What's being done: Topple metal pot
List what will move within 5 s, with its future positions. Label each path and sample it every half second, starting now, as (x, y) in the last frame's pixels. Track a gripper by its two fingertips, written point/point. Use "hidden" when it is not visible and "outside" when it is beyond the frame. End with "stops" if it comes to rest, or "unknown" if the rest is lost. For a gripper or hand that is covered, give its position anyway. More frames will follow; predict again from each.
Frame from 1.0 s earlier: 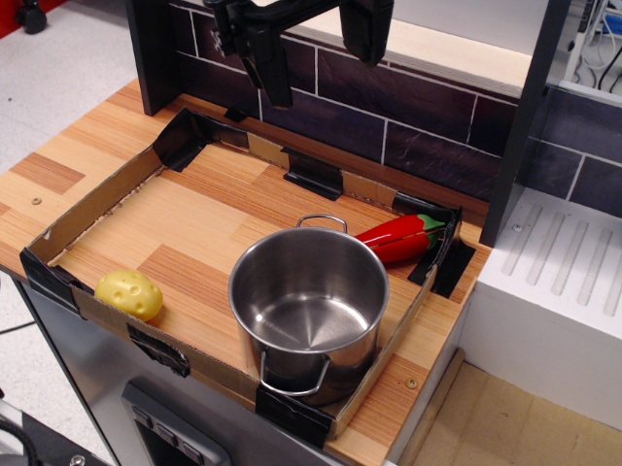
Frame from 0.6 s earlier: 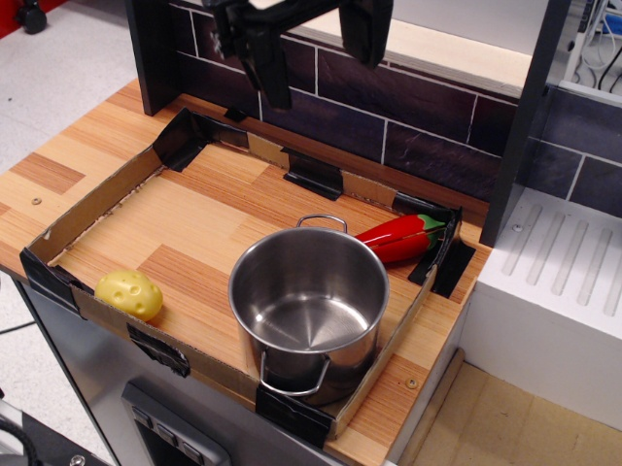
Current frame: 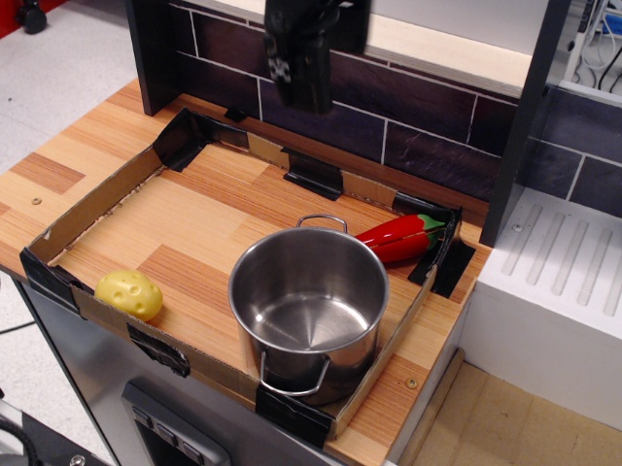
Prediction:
metal pot: (308, 313) (308, 313) (308, 313) (308, 313) (308, 313) (309, 313) (303, 306) (263, 215) (223, 124) (198, 126) (191, 155)
black robot gripper: (314, 111)/(350, 53) (312, 182)/(328, 111) (311, 211)/(328, 139) (320, 250)/(337, 180) (328, 273)/(343, 210) (318, 259)/(322, 248) (309, 245)/(314, 234) (264, 158)/(269, 149) (220, 72)/(224, 63) (196, 87)/(211, 68) (191, 138)/(220, 100)

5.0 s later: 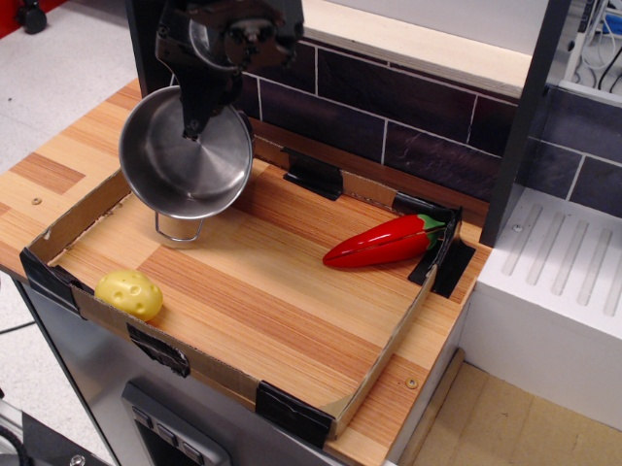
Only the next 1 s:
metal pot: (191, 155) (198, 164) (213, 175)
black robot gripper: (191, 138)/(220, 100) (188, 147)/(218, 108) (184, 152)/(216, 114)

